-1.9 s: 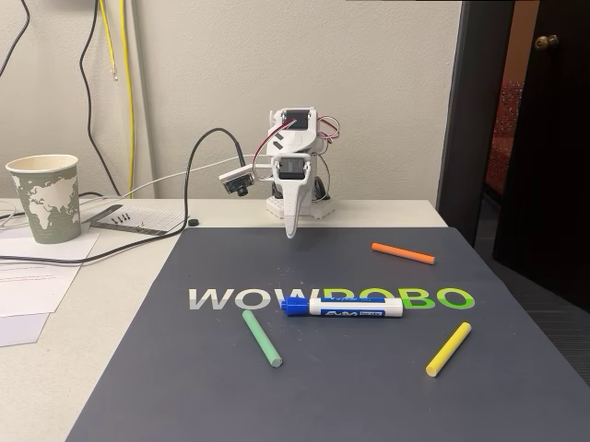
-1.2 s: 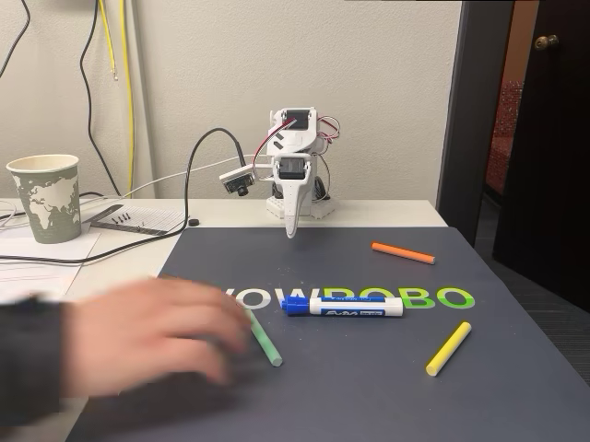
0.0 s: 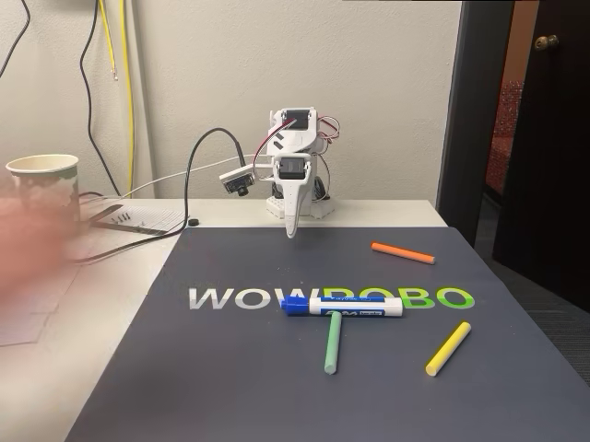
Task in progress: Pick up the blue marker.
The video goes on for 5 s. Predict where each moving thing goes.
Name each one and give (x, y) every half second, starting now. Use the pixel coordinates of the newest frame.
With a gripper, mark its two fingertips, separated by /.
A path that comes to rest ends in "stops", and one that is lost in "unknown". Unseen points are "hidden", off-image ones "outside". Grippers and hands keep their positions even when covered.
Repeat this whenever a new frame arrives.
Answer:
gripper: (290, 239)/(290, 239) (290, 239)/(290, 239) (290, 239)/(290, 239) (286, 234)/(285, 233) (281, 219)/(281, 219) (281, 226)/(281, 226) (279, 239)/(279, 239) (280, 250)/(280, 250) (280, 251)/(279, 252) (275, 254)/(273, 256) (268, 258)/(266, 259)

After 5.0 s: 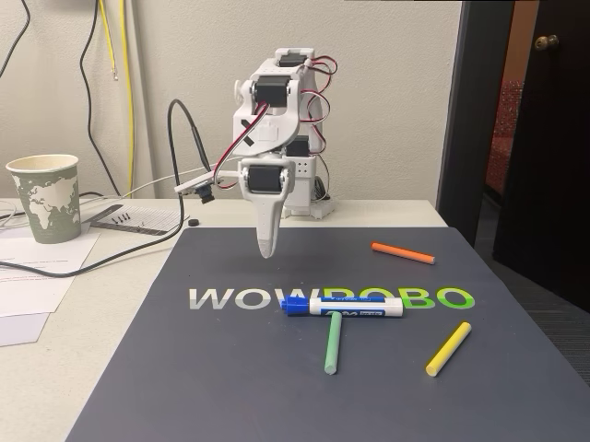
gripper: (268, 258)/(266, 259) (292, 269)/(292, 269) (309, 272)/(309, 272) (326, 282)/(326, 282) (329, 287)/(329, 287) (336, 300)/(337, 301) (337, 296)/(339, 301) (333, 292)/(337, 305) (331, 291)/(333, 308) (332, 296)/(335, 313) (331, 301)/(335, 319)

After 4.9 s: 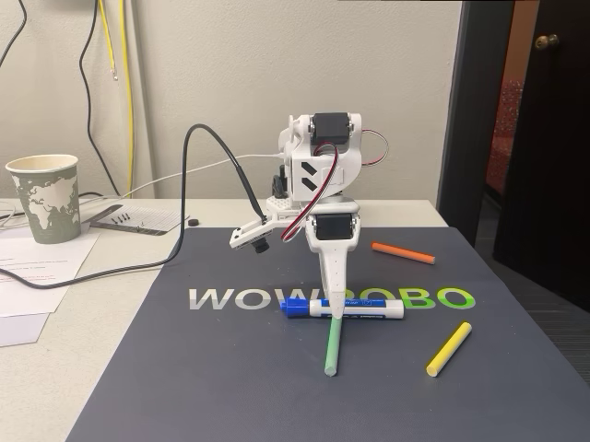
green chalk stick: (333, 345) (333, 348) (333, 348) (333, 348) (334, 353) (337, 358) stops
gripper: (331, 300)/(335, 318) (327, 304)/(330, 321) (318, 302)/(318, 320) (314, 304)/(314, 321) (313, 310)/(312, 321) (310, 316)/(310, 320) (310, 317)/(309, 322) (309, 310)/(309, 326) (309, 310)/(310, 326) (314, 313)/(315, 325) (335, 313)/(345, 324)

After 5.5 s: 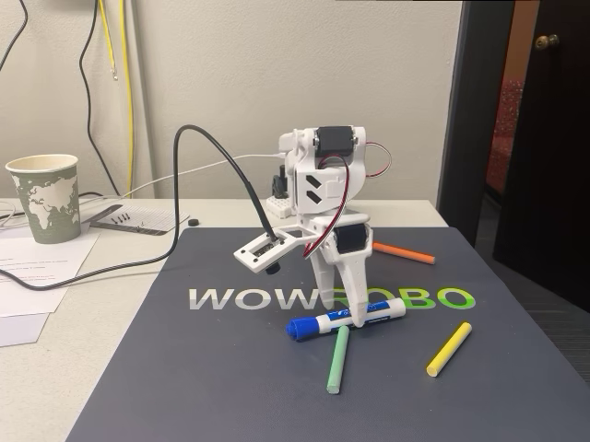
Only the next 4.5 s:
blue marker: (346, 319) (346, 319) (346, 319) (340, 313) (334, 308) (336, 301) (315, 194) (288, 142) (295, 146) (305, 157)
gripper: (333, 310)/(352, 324) (333, 311)/(357, 324) (332, 311)/(355, 324) (332, 311)/(343, 317) (333, 310)/(339, 313) (335, 304)/(340, 307) (315, 216)/(317, 214) (281, 146)/(280, 143) (300, 154)/(300, 150) (305, 168)/(305, 162)

